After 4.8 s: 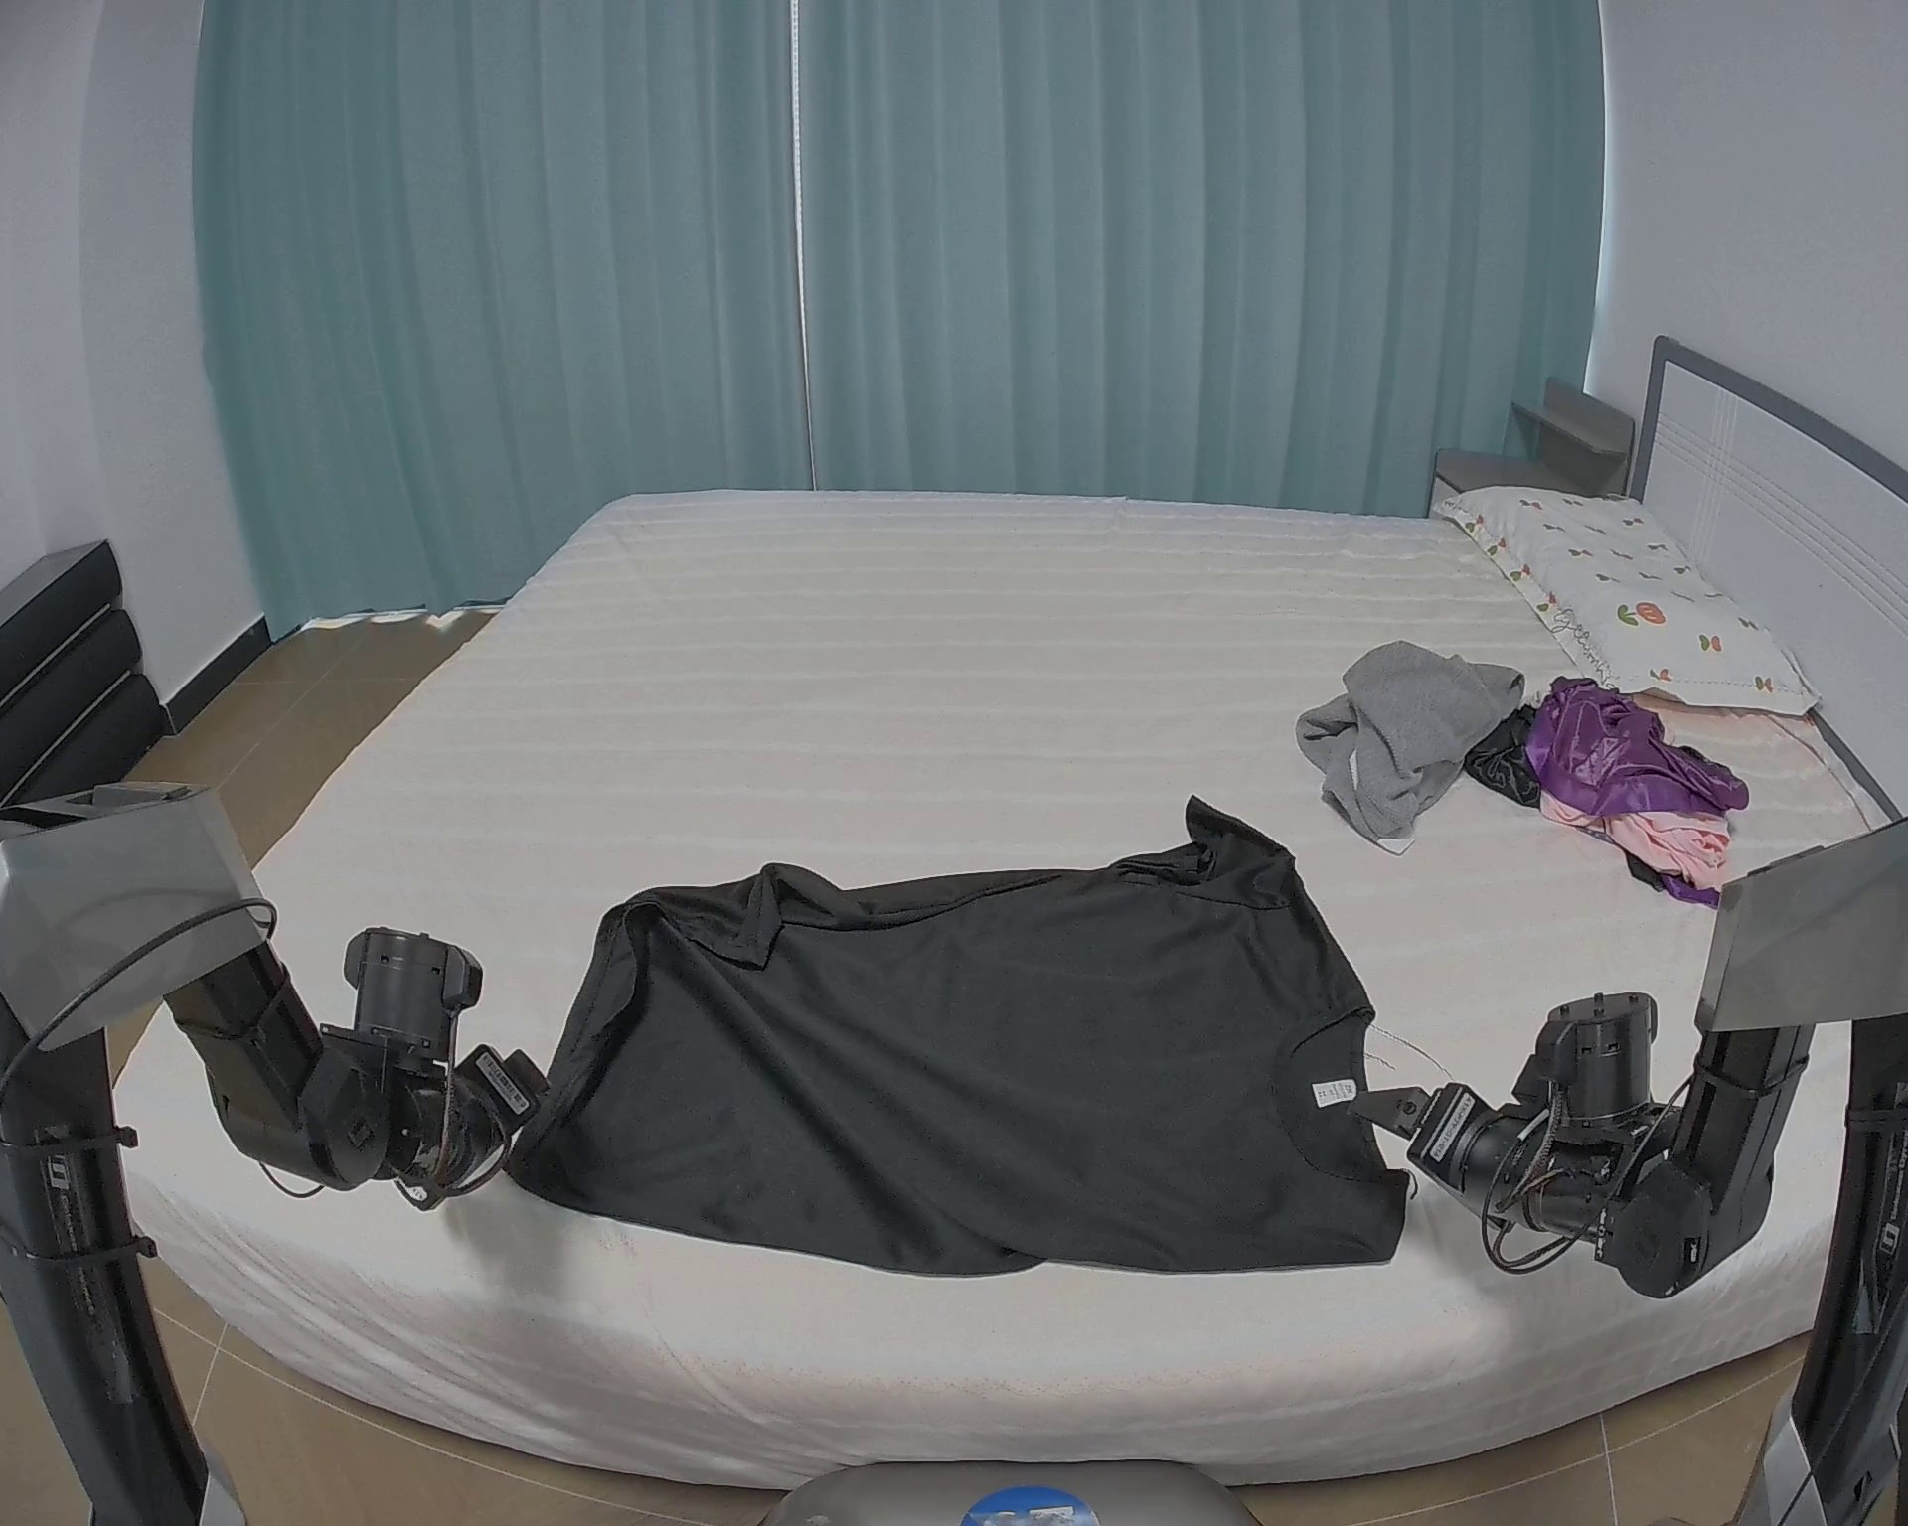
black shirt: (978, 1055) (978, 1055) (978, 1055) (972, 1051) (966, 1047) (960, 1043) (960, 1043) (960, 1043) (950, 1036) (948, 1019) (948, 1019)
robot's left gripper: (456, 1172)/(545, 1090) (486, 1191)/(579, 1119) (526, 1161)/(531, 1157) (522, 1164)/(527, 1159) (518, 1141)/(523, 1136) stops
robot's right gripper: (1357, 1106)/(1437, 1172) (1347, 1123)/(1429, 1186) (1319, 1150)/(1411, 1199) (1346, 1111)/(1353, 1115) (1321, 992)/(1328, 996) (1267, 958)/(1323, 993) (1286, 991)/(1379, 1043) (1272, 1111)/(1363, 1122) (1281, 988)/(1286, 990) (1255, 915)/(1265, 919) (1208, 944)/(1306, 987)

